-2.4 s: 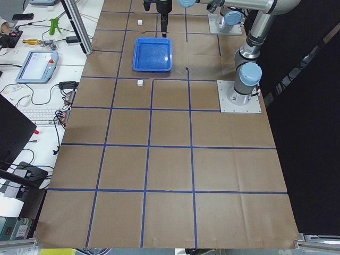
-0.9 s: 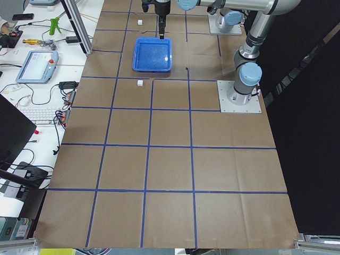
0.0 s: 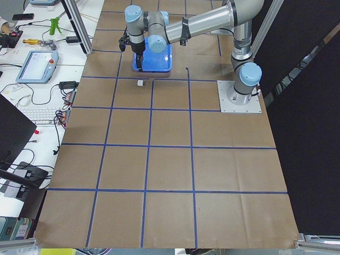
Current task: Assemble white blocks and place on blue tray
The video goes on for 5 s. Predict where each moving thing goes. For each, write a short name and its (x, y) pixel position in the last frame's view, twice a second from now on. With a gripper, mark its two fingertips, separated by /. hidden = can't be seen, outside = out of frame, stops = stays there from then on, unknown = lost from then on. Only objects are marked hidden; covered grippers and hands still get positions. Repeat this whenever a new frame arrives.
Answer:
white block: (140, 83) (140, 83) (140, 83) (140, 83) (144, 73) (149, 62) (153, 57) stops
robot's left gripper: (141, 70)/(142, 60) (136, 83)/(138, 73) (140, 89)/(141, 79) (141, 87)/(141, 83) (140, 77)/(142, 73) (145, 61)/(149, 59) (152, 59)/(157, 59) (154, 58)/(159, 58) (153, 59)/(159, 59) (150, 54)/(162, 54) (153, 45)/(166, 43)
robot's right gripper: outside outside outside outside (146, 2)/(135, 3) (145, 12)/(135, 13) (146, 21)/(136, 20) (147, 24)/(137, 23) (144, 25)/(139, 24) (140, 21)/(136, 20) (142, 18)/(138, 18)

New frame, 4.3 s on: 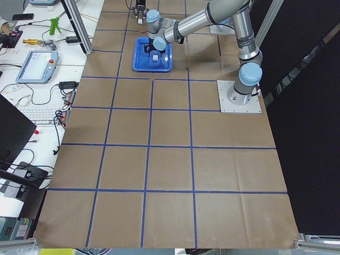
white block: (140, 21) (142, 20) (144, 20) (147, 29) (150, 39) (153, 49) (154, 51) (156, 53) stops
robot's left gripper: (151, 57)/(161, 57) (151, 48)/(163, 48) (156, 42)/(169, 38) (156, 40)/(164, 32) (154, 42)/(156, 32) (159, 40)/(159, 30) (159, 40)/(159, 30) (159, 41)/(159, 30) (159, 42)/(158, 32) stops
robot's right gripper: (142, 23)/(138, 23) (140, 18)/(136, 18) (146, 22)/(142, 22) (149, 33)/(145, 33) (152, 45)/(147, 45) (155, 53)/(151, 52) (158, 55)/(154, 54) stops

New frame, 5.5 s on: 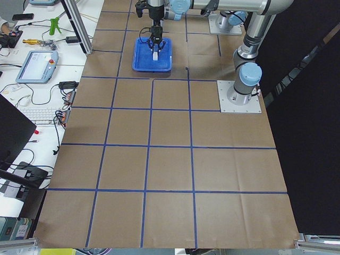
robot's right gripper: (157, 57)/(153, 57) (157, 57)/(153, 56) (157, 56)/(152, 56) (157, 57)/(153, 56) (158, 57)/(153, 57) (158, 57)/(154, 57) (158, 57)/(154, 57) (159, 57)/(153, 57) (159, 57)/(152, 56) (160, 51)/(149, 50) (159, 41)/(149, 39)

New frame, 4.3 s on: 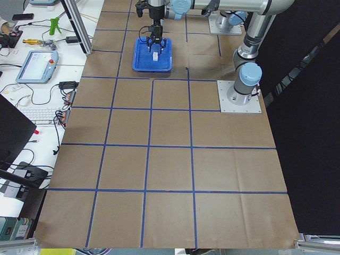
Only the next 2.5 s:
robot's right gripper: (160, 55)/(150, 54) (160, 46)/(149, 44) (156, 35)/(148, 31) (155, 18)/(149, 13) (160, 1)/outside outside

